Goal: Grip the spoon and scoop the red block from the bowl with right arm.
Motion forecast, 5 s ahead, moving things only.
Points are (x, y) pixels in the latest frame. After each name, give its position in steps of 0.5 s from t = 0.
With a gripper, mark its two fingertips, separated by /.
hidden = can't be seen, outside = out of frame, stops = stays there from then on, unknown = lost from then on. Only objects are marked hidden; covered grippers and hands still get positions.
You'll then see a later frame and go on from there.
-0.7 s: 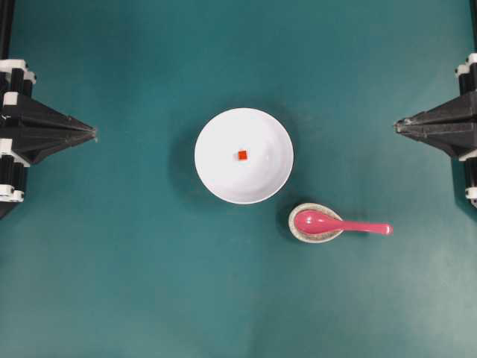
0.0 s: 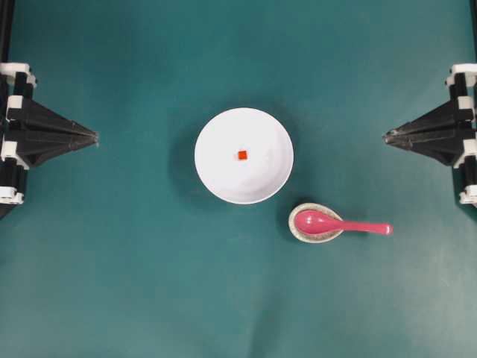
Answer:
pink spoon: (339, 224) (339, 224) (339, 224) (339, 224) (339, 224) (338, 222) (315, 196) (291, 169) (267, 130) (277, 131) (277, 151)
robot's left gripper: (83, 136)/(82, 143) (83, 136)/(82, 143) (83, 136)/(82, 143) (84, 136)/(83, 143) (85, 137)/(84, 145) (83, 137)/(83, 144) (83, 136)/(83, 144) (73, 119)/(73, 127) (70, 117)/(69, 125) stops
robot's right gripper: (393, 152)/(391, 132) (374, 218)/(365, 176) (371, 240)/(368, 204) (366, 243)/(367, 207) (366, 245)/(366, 209) (366, 240)/(366, 213) (363, 235)/(361, 209) (326, 185)/(327, 158) (298, 140)/(300, 117) (299, 139)/(304, 115) (294, 158)/(297, 134)

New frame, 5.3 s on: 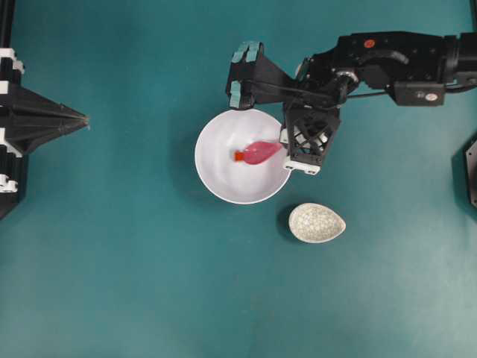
pink spoon: (270, 149) (255, 156) (253, 165) (246, 157) (261, 154) (257, 152) (252, 150) (250, 149) (254, 147) (271, 148) (274, 139)
small red block: (238, 156) (226, 173) (218, 169) (215, 150) (235, 146) (227, 147) (219, 148) (218, 148) (227, 146) (244, 145) (247, 136)
robot's right gripper: (286, 159)/(290, 135) (272, 168)/(275, 143) (269, 178)/(271, 153) (261, 172)/(263, 147) (281, 166)/(286, 142) (286, 166)/(291, 142) (272, 163)/(278, 139) (258, 159)/(263, 135) (271, 162)/(276, 138) (294, 166)/(298, 141) (307, 157)/(309, 128)

